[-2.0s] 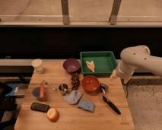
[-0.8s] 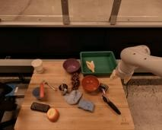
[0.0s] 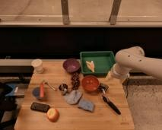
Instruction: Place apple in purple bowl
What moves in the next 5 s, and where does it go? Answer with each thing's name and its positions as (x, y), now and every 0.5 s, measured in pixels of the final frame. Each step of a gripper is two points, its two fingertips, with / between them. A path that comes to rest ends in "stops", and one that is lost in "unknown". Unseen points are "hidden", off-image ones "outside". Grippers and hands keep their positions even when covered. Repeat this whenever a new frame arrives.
robot's right gripper: (107, 80)/(122, 82) (93, 81)/(107, 81) (73, 87)/(87, 83) (72, 88)/(86, 83) (63, 92)/(75, 85) (47, 104)/(57, 94) (47, 104)/(57, 95) (43, 112)/(53, 103) (42, 115)/(53, 104) (41, 116)/(57, 102) (42, 118)/(58, 105)

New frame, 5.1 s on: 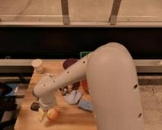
red-yellow apple: (53, 115) (53, 115) (51, 117) (50, 109) (57, 90) (62, 79) (63, 76) (64, 69) (64, 63) (70, 64) (71, 66)
robot's right gripper: (43, 119)/(58, 105) (44, 121)/(58, 109) (49, 117)/(54, 113) (49, 110)/(54, 106) (56, 91)/(60, 88) (62, 78)/(67, 75) (62, 78)/(67, 75) (63, 70)/(67, 68) (63, 64)/(67, 62) (69, 64)/(72, 62) (69, 65)/(73, 63)

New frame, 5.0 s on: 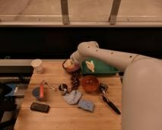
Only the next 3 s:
robot's right gripper: (69, 65)/(73, 63) (70, 64)/(74, 63) (73, 65)/(76, 64) (71, 64)/(75, 63) (67, 64)/(76, 62) stops

